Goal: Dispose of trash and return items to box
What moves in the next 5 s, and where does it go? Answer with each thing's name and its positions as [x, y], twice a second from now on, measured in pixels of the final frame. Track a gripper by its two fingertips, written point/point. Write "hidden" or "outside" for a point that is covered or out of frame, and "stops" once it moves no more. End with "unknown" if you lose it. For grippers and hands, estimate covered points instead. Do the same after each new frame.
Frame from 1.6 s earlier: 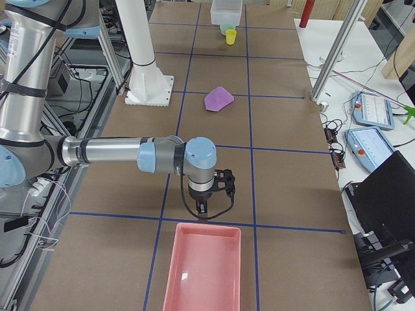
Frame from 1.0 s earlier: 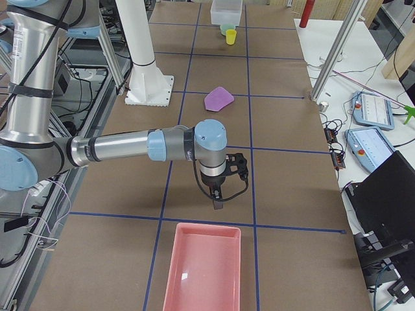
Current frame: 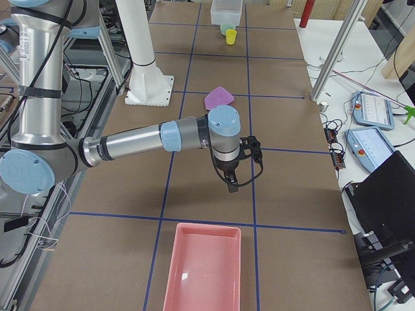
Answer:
yellow cup: [231, 37] [231, 37] [231, 37] [231, 37] [231, 37] [231, 37] [231, 37] [232, 21] [232, 5] [227, 3] [227, 5]
robot's left gripper: outside [238, 1]/[235, 5] [236, 16]/[234, 22] [237, 26]/[235, 31] [236, 28]/[235, 32] [234, 31]/[233, 34] [232, 33]/[232, 33] [232, 23]/[231, 24] [233, 0]/[233, 0] outside [225, 1]/[225, 1]
robot's right gripper: [226, 167]/[232, 188] [235, 150]/[240, 169] [237, 143]/[240, 161] stops

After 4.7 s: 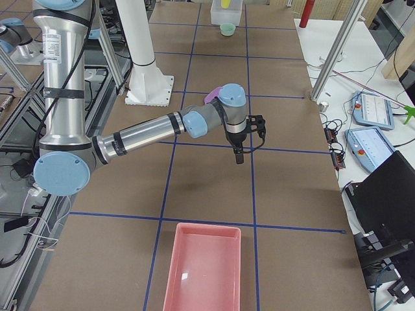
yellow cup: [226, 2] [227, 6] [229, 10] [230, 14] stops
robot's left gripper: outside [225, 2]/[225, 2] [230, 3]/[230, 3] [231, 10]/[231, 10] [230, 11]/[230, 12] [234, 9]/[231, 12] [239, 4]/[236, 7] [244, 12]/[239, 17] [240, 24]/[234, 28] [239, 26]/[231, 29] [235, 26]/[226, 28]

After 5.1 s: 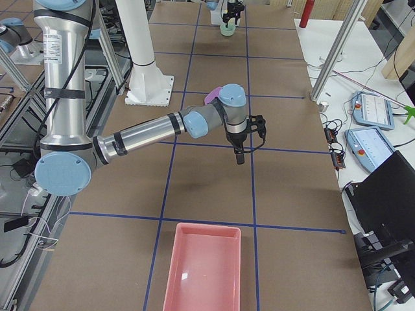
pale green bowl: [228, 29] [228, 29] [228, 29] [229, 24] [232, 5] hidden hidden hidden hidden [228, 2] [228, 7]
robot's left gripper: [235, 26]/[226, 28] [233, 27]/[227, 30] [231, 29]/[230, 30] [234, 23]/[234, 23] [237, 4]/[237, 4] outside outside outside outside [227, 1]/[227, 1] [230, 0]/[229, 2]

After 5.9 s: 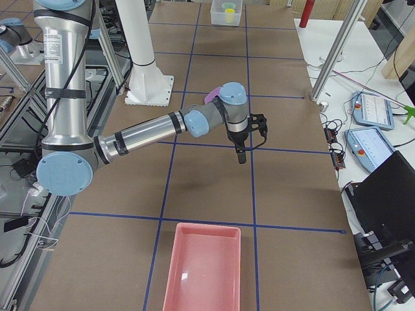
purple cloth: [219, 99] [219, 99] [219, 99] [219, 99] [219, 99] [219, 99] [219, 99] [219, 99] [221, 96] [225, 90] [225, 116]
robot's right gripper: [239, 145]/[242, 162] [239, 144]/[242, 162] [237, 130]/[238, 147] [231, 101]/[230, 114] [218, 84]/[214, 95] [217, 83]/[213, 93] [219, 86]/[215, 95] [219, 87]/[216, 93] [219, 86]/[219, 87] [224, 80]/[224, 80] [235, 93]/[235, 93]

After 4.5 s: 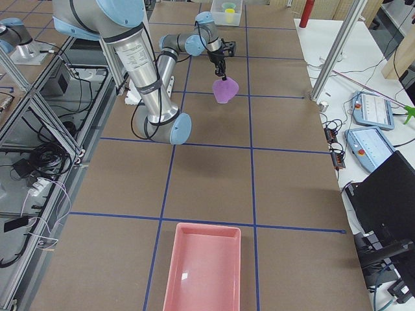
purple cloth: [225, 89] [225, 117] [224, 145] [220, 187] [212, 229] [208, 252] [203, 275] [200, 288] stops
robot's right gripper: [225, 80]/[225, 81] [235, 94]/[235, 94] [233, 127]/[233, 127] [225, 171]/[225, 171] [213, 230]/[213, 231] [203, 273]/[203, 274] [198, 277]/[199, 282] [224, 227]/[227, 252] [232, 185]/[233, 208] [216, 205]/[217, 227] [210, 208]/[215, 229]

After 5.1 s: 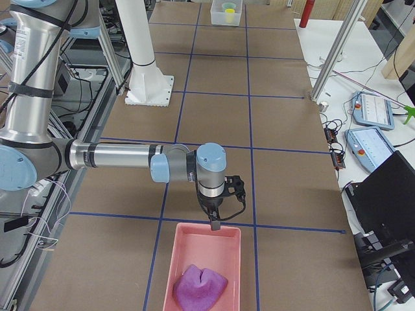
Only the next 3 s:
robot's right gripper: [209, 207]/[214, 228] [209, 198]/[212, 220] [210, 203]/[213, 225] [212, 210]/[216, 231] [212, 202]/[216, 223] [212, 200]/[216, 222] [213, 198]/[217, 220]

